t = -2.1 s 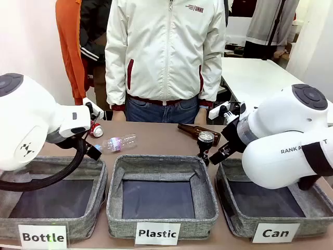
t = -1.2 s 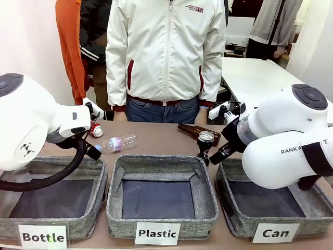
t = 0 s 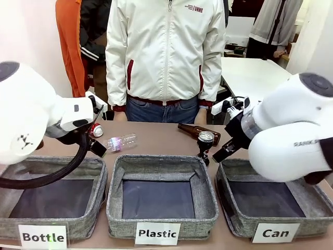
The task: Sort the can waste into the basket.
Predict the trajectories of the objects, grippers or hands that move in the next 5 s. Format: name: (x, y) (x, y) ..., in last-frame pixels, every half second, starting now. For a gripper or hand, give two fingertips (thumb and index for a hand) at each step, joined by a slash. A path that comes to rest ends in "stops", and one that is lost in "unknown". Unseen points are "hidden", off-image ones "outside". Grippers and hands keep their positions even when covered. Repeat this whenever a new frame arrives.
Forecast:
brown glass bottle: (201, 134) (201, 134) (201, 134) (201, 134) (200, 132) (196, 128) (186, 113) (171, 93) (152, 97) (95, 132) (74, 157)
hand on the left: (126, 128)/(121, 135) (126, 128)/(121, 135) (126, 128)/(121, 135) (126, 128)/(122, 135) (127, 127)/(122, 135) (129, 127)/(124, 134) (139, 116)/(137, 124) (157, 97)/(159, 109) (155, 94)/(155, 112) (103, 128)/(93, 141) (98, 130)/(88, 138)
hand on the right: (195, 126)/(199, 134) (195, 126)/(199, 134) (195, 126)/(199, 134) (191, 119)/(194, 127) (185, 112)/(188, 121) (185, 117)/(194, 128) (181, 107)/(185, 120) (175, 89)/(165, 103) (177, 95)/(166, 106) (193, 117)/(195, 124) (201, 123)/(204, 129)
robot's left gripper: (103, 156)/(84, 144) (83, 143)/(67, 132) outside outside outside outside outside (14, 110)/outside (37, 110)/(16, 111) outside outside
robot's right gripper: (232, 146)/(214, 159) (251, 138)/(233, 139) (327, 121)/(329, 101) outside outside outside stops

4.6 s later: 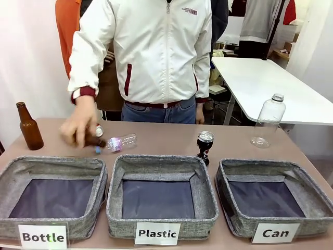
brown glass bottle: (83, 139) (71, 161) (59, 183) (52, 194) stops
large clear plastic bottle: (268, 122) (268, 122) (268, 122) (268, 122) (268, 122) (268, 122) (268, 122) (268, 122) (268, 122) (250, 112) (229, 100)
hand on the left: (93, 135)/(81, 146) (100, 128)/(90, 136) (107, 122)/(98, 126) (132, 120)/(127, 124) (127, 126)/(123, 132) (126, 128)/(123, 136) (121, 129)/(117, 136) (127, 129)/(124, 137) (137, 130)/(134, 137) stops
hand on the right: (197, 122)/(200, 128) (202, 124)/(206, 130) (207, 125)/(211, 132) (212, 128)/(216, 135) (197, 127)/(201, 135) (192, 125)/(196, 133) (192, 126)/(197, 134) (216, 122)/(229, 125) (245, 118)/(269, 115) (241, 105)/(248, 111) (229, 89)/(212, 110)
robot's left gripper: outside outside outside outside (65, 110)/(42, 100) (74, 112)/(51, 102) (78, 109)/(55, 99) (94, 98)/(72, 95) (97, 107)/(75, 106) (94, 108)/(73, 107) (88, 117)/(80, 106)

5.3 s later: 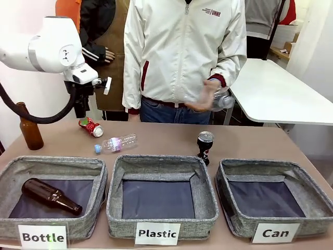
large clear plastic bottle: (207, 97) (186, 102) (180, 139) (166, 179) (158, 195) stops
crushed red can: (91, 127) (91, 127) (91, 127) (91, 127) (91, 127) (91, 127) (91, 127) (91, 127) (90, 127) (92, 124) (90, 113)
hand on the left: (139, 128)/(135, 135) (138, 126)/(134, 133) (137, 123)/(132, 130) (137, 122)/(132, 129) (137, 123)/(132, 130) (134, 125)/(129, 131) (130, 126)/(126, 133) (126, 128)/(123, 135) (124, 129)/(121, 136) (126, 129)/(122, 137) (130, 130)/(126, 137)
hand on the right: (207, 83)/(186, 105) (188, 86)/(169, 106) (186, 127)/(177, 153) (189, 131)/(181, 158) (184, 124)/(174, 144) (175, 118)/(165, 127) (181, 121)/(178, 129) (188, 124)/(190, 132) (191, 126)/(195, 134) (193, 126)/(197, 134) (196, 126)/(200, 134)
robot's left gripper: (85, 124)/(88, 112) (80, 116)/(97, 107) (81, 115)/(98, 106) (79, 125)/(96, 117) (83, 128)/(99, 120) (85, 134)/(100, 125) (85, 135)/(100, 127) (90, 136)/(96, 133) (92, 135)/(94, 134) (90, 135)/(97, 132) (96, 120)/(104, 116)

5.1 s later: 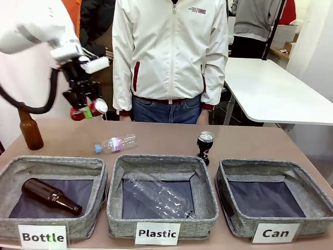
brown glass bottle: (50, 195) (50, 195) (50, 195) (50, 195) (50, 195) (50, 195) (50, 195) (50, 196) (50, 196) (47, 198) (42, 202)
brown glass bottle: (30, 129) (30, 129) (30, 129) (38, 126) (78, 115) (117, 103) (118, 119) (100, 148) (82, 177) (75, 190) (68, 195)
crushed red can: (89, 110) (21, 122) (1, 127) (28, 129) (137, 136) (245, 144) (274, 159) (276, 174) (277, 189) (275, 193) (273, 193)
hand on the left: (131, 130)/(127, 137) (87, 118)/(79, 120) (45, 115)/(26, 106) (46, 133)/(33, 121) (81, 124)/(71, 110) (117, 114)/(108, 99) (123, 124)/(111, 116) (106, 144)/(94, 146) (89, 163)/(77, 177) (83, 167)/(72, 181) (104, 140)/(97, 148)
robot's left gripper: (90, 119)/(99, 115) (26, 136)/(42, 126) (1, 145)/(15, 130) (9, 144)/(24, 130) (131, 157)/(145, 143) (254, 161)/(265, 148) (283, 180)/(295, 169) (281, 195)/(302, 179) (283, 195)/(307, 177) (281, 191)/(306, 171) (273, 177)/(294, 155)

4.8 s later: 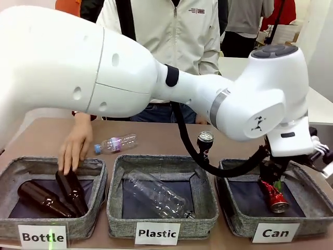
brown glass bottle: (45, 199) (36, 205) (30, 207) stops
brown glass bottle: (73, 194) (62, 197) (55, 199) stops
small plastic bottle with blue cap: (117, 144) (117, 144) (117, 144) (117, 144) (117, 144) (117, 144) (117, 144) (117, 144) (127, 136) (144, 123) (158, 135)
hand on the left: (82, 159)/(74, 171) (138, 110)/(132, 114) (125, 128)/(122, 135) (124, 130)/(121, 137) (124, 130)/(121, 137) (125, 130)/(121, 137) (134, 127)/(130, 134) (135, 120)/(133, 130) (135, 131)/(130, 141) (151, 115)/(153, 132) (164, 125)/(165, 150)
hand on the right: (196, 127)/(200, 135) (191, 127)/(195, 135) (188, 127)/(192, 135) (188, 127)/(192, 135) (188, 126)/(192, 134) (189, 126)/(193, 134) (190, 127)/(195, 135) (196, 129)/(200, 136) (197, 129)/(202, 137) (199, 130)/(203, 137) (201, 129)/(205, 136)
robot's left gripper: (280, 186)/(303, 166) (249, 163)/(267, 141) (169, 113)/(178, 91) (45, 93)/(59, 92) (22, 109)/(34, 122) (24, 117)/(35, 131) stops
robot's right gripper: outside outside outside (285, 134)/(290, 112) (268, 114)/(281, 87) (272, 109)/(286, 82) (270, 110)/(284, 83) (270, 114)/(281, 89) (267, 114)/(265, 113) (261, 114)/(258, 120) (258, 124)/(260, 134)

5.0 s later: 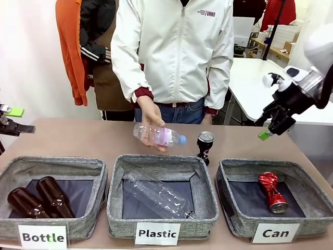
small plastic bottle with blue cap: (158, 135) (173, 162) (191, 191) (189, 197) stops
hand on the left: (164, 125)/(165, 150) (174, 144)/(165, 172) (162, 132)/(157, 158) (149, 122)/(152, 127) (129, 129)/(126, 136) (124, 130)/(121, 138) (125, 131)/(121, 138) (125, 131)/(121, 138) (130, 131)/(126, 138) (136, 131)/(132, 138) (142, 131)/(138, 138)
hand on the right: (201, 129)/(205, 136) (202, 128)/(207, 135) (200, 128)/(204, 135) (195, 128)/(199, 135) (188, 127)/(192, 135) (187, 127)/(191, 135) (188, 127)/(192, 135) (188, 127)/(192, 134) (195, 128)/(199, 135) (203, 129)/(207, 137) (210, 130)/(214, 137)
robot's right gripper: (258, 124)/(260, 134) (243, 126)/(251, 141) (244, 125)/(251, 139) (233, 126)/(239, 140) (214, 135)/(222, 148) (206, 145)/(217, 156) (201, 151)/(213, 162) (196, 149)/(208, 160) (195, 149)/(207, 158) (195, 151)/(203, 157) (196, 153)/(200, 157)

